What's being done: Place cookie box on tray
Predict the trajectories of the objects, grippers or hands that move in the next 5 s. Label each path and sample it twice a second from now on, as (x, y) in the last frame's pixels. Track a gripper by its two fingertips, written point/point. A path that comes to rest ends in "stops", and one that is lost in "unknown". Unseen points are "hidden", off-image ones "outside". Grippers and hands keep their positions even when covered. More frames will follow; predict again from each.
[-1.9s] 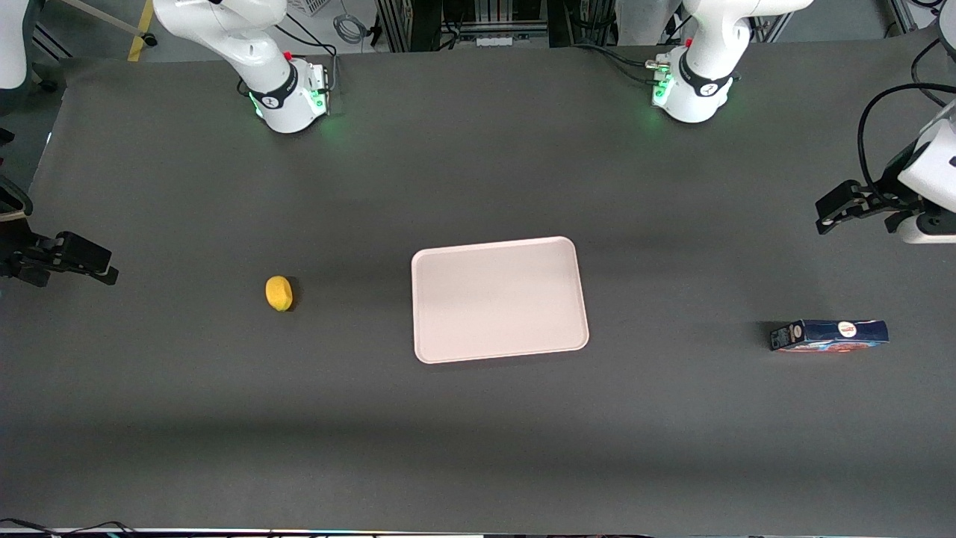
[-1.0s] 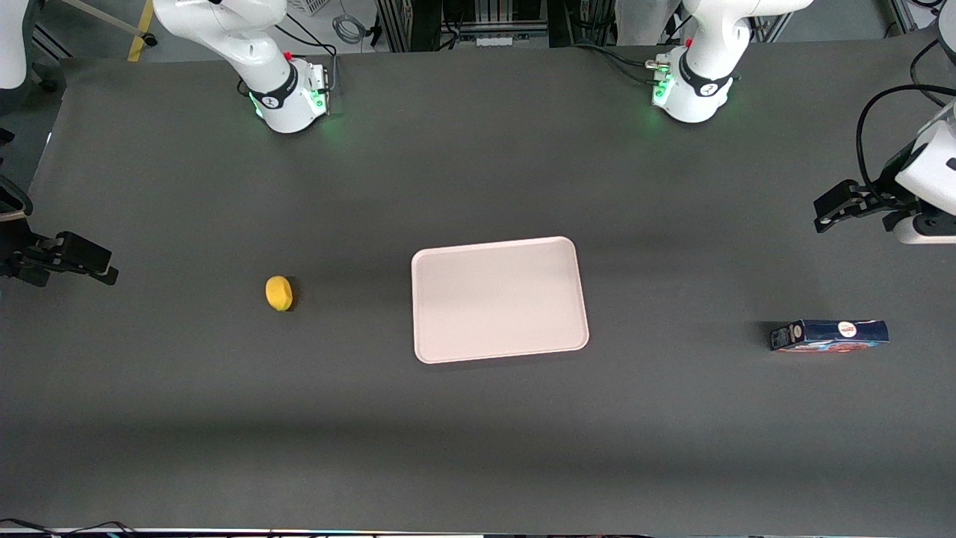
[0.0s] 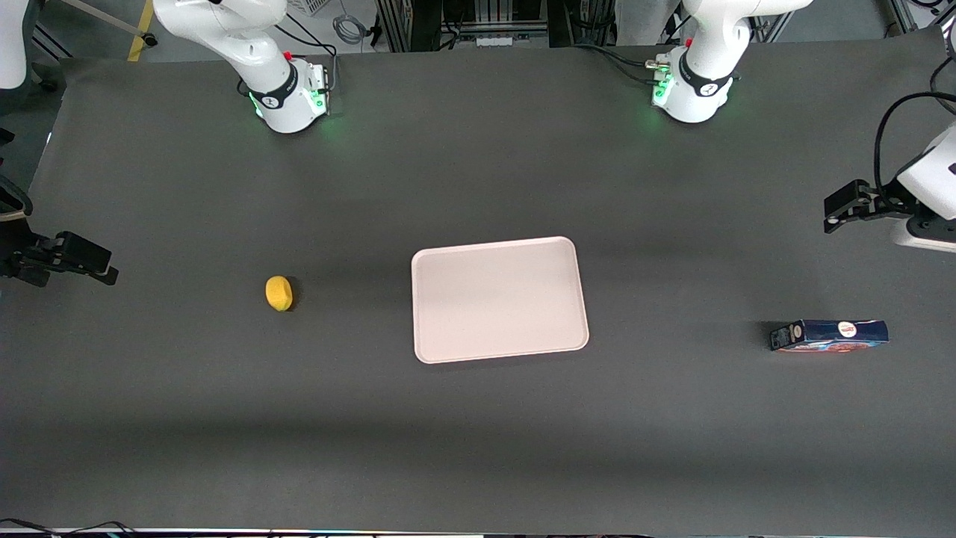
right gripper: (826, 229)/(826, 205) (885, 299)/(855, 252) (901, 334)/(867, 279) (876, 342)/(852, 290) (850, 337)/(831, 290) (851, 336)/(833, 285) (857, 342)/(838, 291) (852, 347)/(835, 298) (854, 352)/(839, 304) (848, 353)/(833, 305) (842, 356)/(828, 310)

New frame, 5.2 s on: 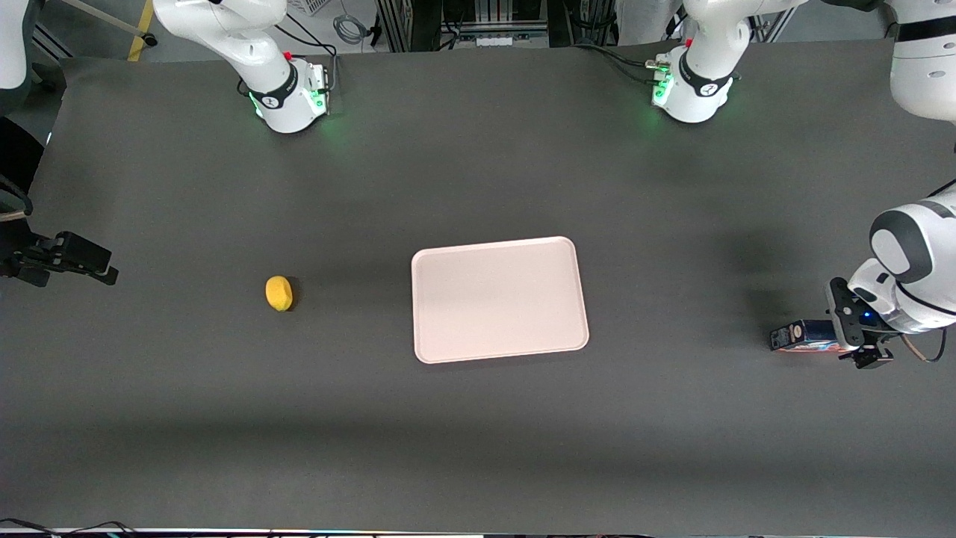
blue cookie box: (829, 336) (829, 336) (829, 337) (828, 343) (836, 350) (859, 345) (904, 312) (817, 306) (704, 275) (602, 271) (572, 275)
right gripper: (839, 357)/(826, 312) (836, 357)/(823, 312) (833, 354)/(825, 322) (838, 354)/(830, 328) (851, 358)/(844, 335) (881, 348)/(874, 327) (934, 309)/(926, 290) (836, 296)/(828, 278) (714, 267)/(693, 265) (603, 263)/(583, 263) (580, 272)/(559, 273)

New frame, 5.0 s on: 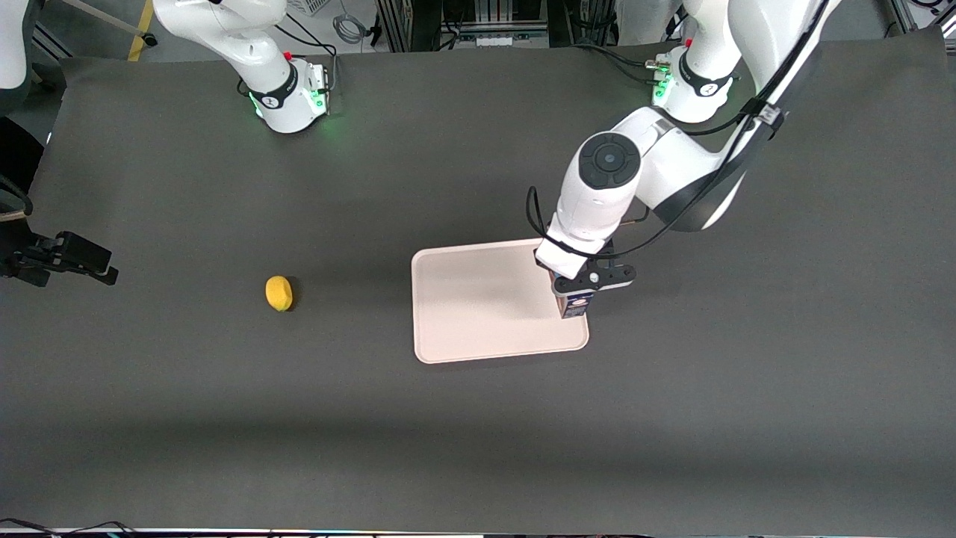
right gripper: (580, 272)/(559, 273) (577, 279)/(556, 280) (574, 282)/(553, 284) (569, 284)/(548, 285) (578, 282)/(538, 287) (580, 281)/(536, 285) (592, 274)/(546, 279) (646, 269)/(603, 265) (753, 282)/(744, 267) (855, 289)/(854, 272) (865, 304)/(866, 288)

